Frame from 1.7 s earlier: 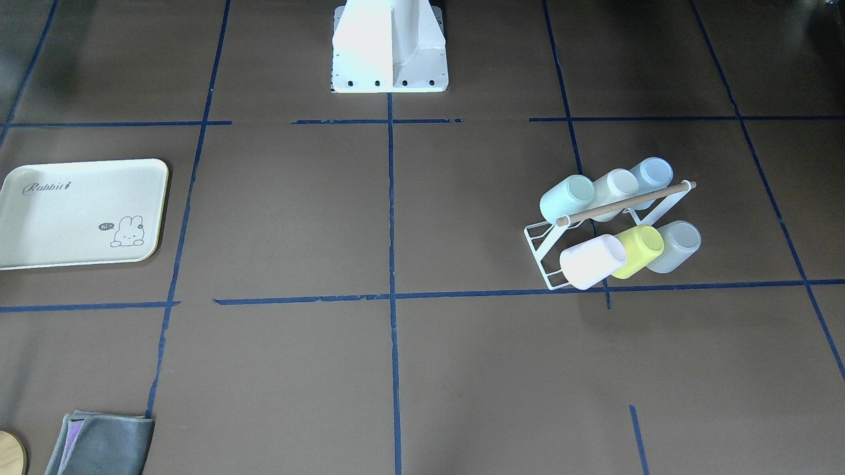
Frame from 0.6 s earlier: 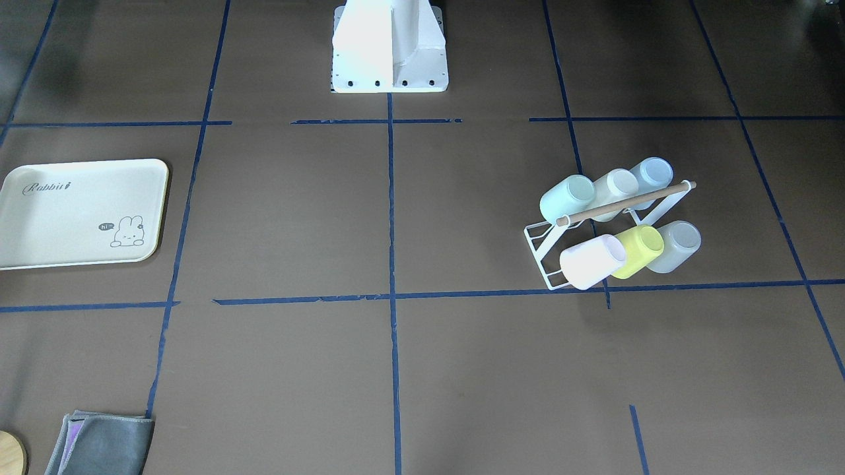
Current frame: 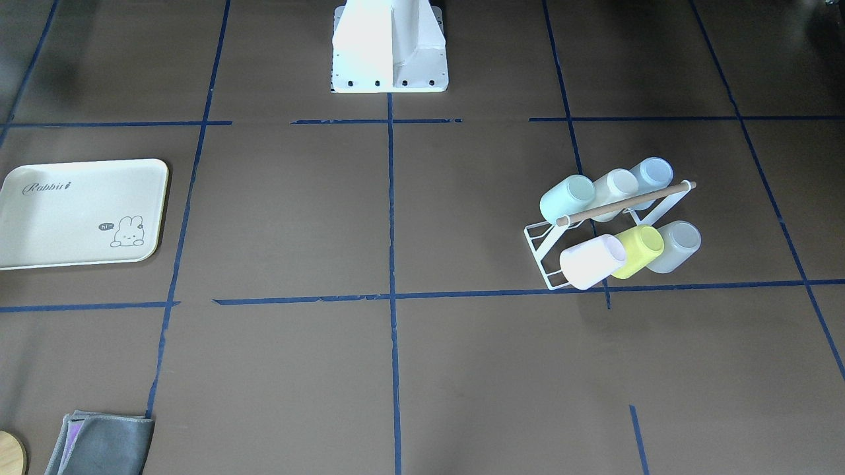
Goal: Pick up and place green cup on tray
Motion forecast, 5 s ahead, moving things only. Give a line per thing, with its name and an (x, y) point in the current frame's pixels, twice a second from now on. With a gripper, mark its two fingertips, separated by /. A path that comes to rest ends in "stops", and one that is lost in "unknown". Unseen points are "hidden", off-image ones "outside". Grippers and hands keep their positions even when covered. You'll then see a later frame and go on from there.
robot's right gripper: outside outside outside outside (4, 200)/outside (14, 198)/outside (13, 200)/outside (10, 201)/outside (6, 202)/(3, 202) (6, 198)/(3, 198) outside

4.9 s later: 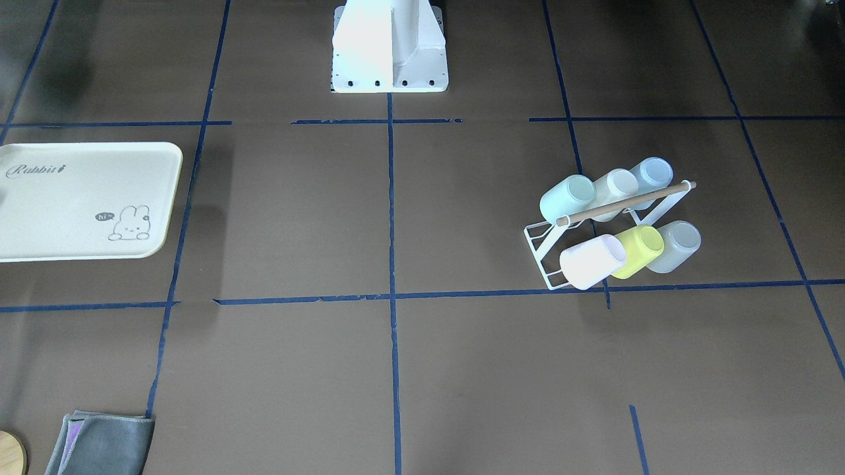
white rabbit tray: (81, 201) (159, 203) (238, 206) (316, 208) (368, 193) (384, 192) (391, 197) (398, 202) stops
robot's right gripper: outside outside (113, 204)/(111, 205) (237, 190)/(235, 191) (303, 173)/(301, 174) (324, 177)/(321, 177) (322, 180)/(320, 181) (322, 181)/(316, 183) (333, 175)/(301, 183) (319, 172)/(275, 177) (273, 187)/(223, 191)

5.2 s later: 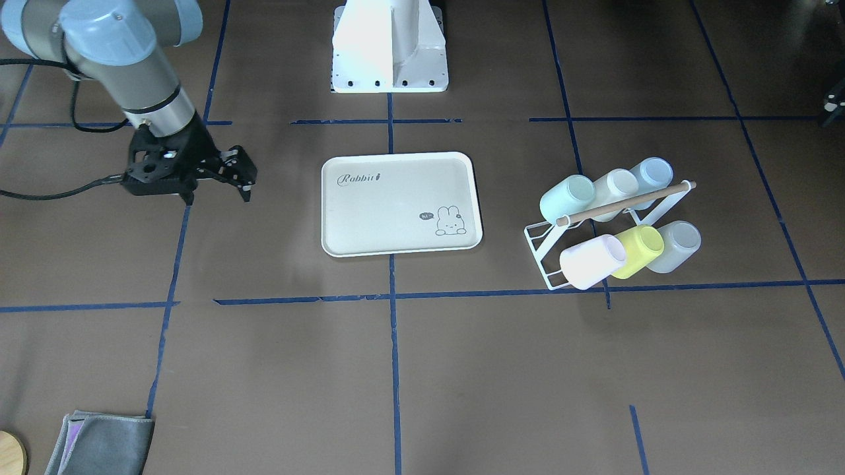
robot's left gripper: outside/(823, 123) (831, 140)/(760, 122) (776, 141)/(712, 125) (713, 154)/(680, 137) (659, 153)/(651, 138) (582, 149)/(604, 137) (555, 162)/(591, 148) (546, 175)/(585, 160) (541, 185)/(580, 168) (538, 194)/(576, 176) (545, 202)/(583, 183)
robot's right gripper: (246, 197)/(194, 201) (174, 217)/(118, 222) (129, 225)/(70, 230) (103, 222)/(44, 228) (99, 219)/(40, 224) (97, 216)/(38, 221) (96, 215)/(38, 219) stops

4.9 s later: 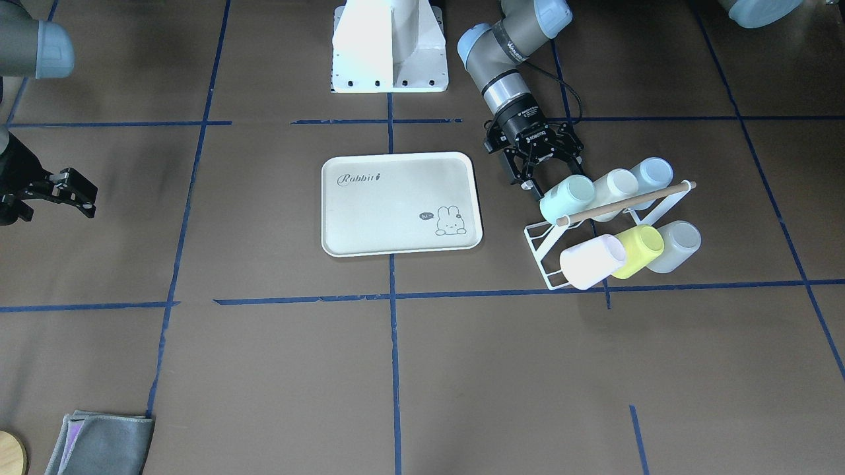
pale green cup: (566, 199) (568, 199) (570, 200) (572, 202) (575, 203) (578, 203) (575, 201) (571, 199) (571, 194) (574, 187) (583, 175)
robot's left gripper: (545, 201)/(582, 182) (550, 209)/(588, 188) (554, 213)/(589, 193) (558, 216)/(584, 201) (564, 217)/(590, 204) (566, 217)/(593, 203) (565, 215)/(592, 201) (556, 210)/(583, 197) (557, 207)/(584, 195) (560, 197)/(588, 185) (565, 187)/(593, 175)

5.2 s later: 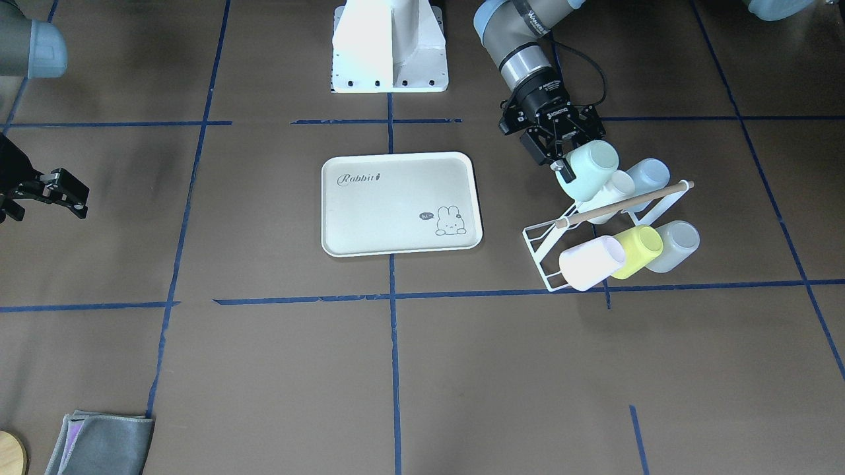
pale green cup: (588, 170) (606, 150) (587, 139) (562, 129) (537, 118) (501, 128) (461, 142) (422, 157) (407, 179) (397, 196) (395, 199)
robot's left gripper: (575, 180)/(603, 168) (593, 162)/(621, 151) (600, 126)/(625, 123) (579, 119)/(588, 123) (542, 118)/(529, 123) (505, 132)/(475, 132) (453, 171)/(418, 162) (430, 179)/(398, 164) (419, 201)/(390, 184) (408, 212)/(379, 195) (407, 215)/(380, 200)

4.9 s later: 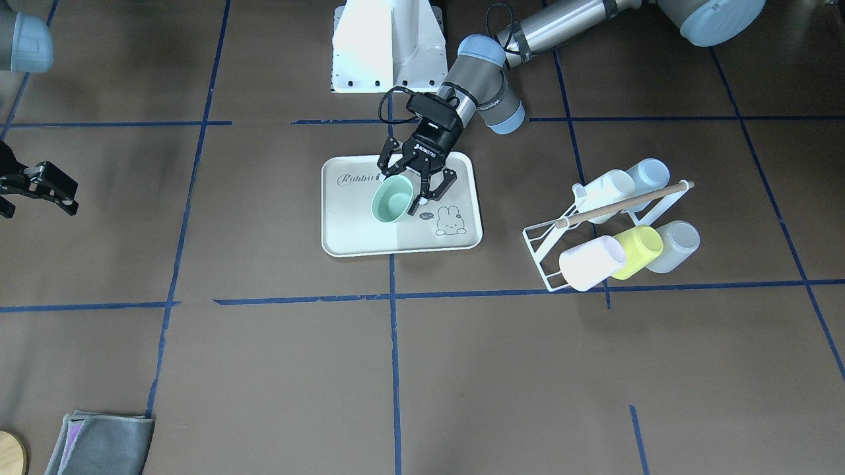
robot's left gripper: (407, 215)/(380, 199) (407, 216)/(379, 201) (408, 217)/(380, 201) (412, 217)/(379, 199) (414, 215)/(377, 195) (408, 204)/(368, 182) (407, 196)/(362, 171) (492, 249)/(437, 213) (713, 279)/(647, 242) outside/(830, 244) outside
robot's right gripper: (73, 211)/(15, 214) (73, 211)/(14, 214) (73, 210)/(15, 213) (75, 208)/(17, 211) (74, 207)/(17, 210) (74, 206)/(16, 209) (67, 207)/(9, 210) (50, 207)/outside (37, 206)/outside (34, 206)/outside (15, 209)/outside

